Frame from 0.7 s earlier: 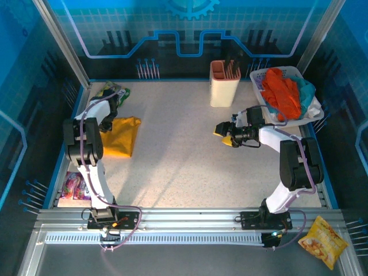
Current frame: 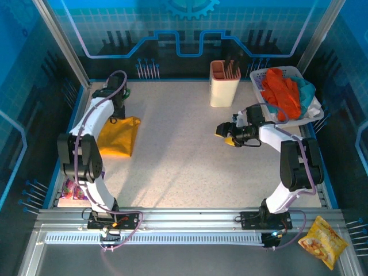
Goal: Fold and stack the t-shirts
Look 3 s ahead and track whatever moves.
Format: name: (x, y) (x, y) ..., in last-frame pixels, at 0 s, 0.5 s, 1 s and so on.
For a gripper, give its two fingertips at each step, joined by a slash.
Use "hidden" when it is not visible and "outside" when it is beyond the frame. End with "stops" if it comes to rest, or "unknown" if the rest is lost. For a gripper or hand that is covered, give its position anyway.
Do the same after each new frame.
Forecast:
robot's left gripper: (96, 114)/(115, 115) (117, 130)/(137, 128) stops
robot's right gripper: (215, 134)/(225, 141) (231, 127)/(245, 131) (245, 138)/(262, 138) (239, 132)/(258, 129) stops

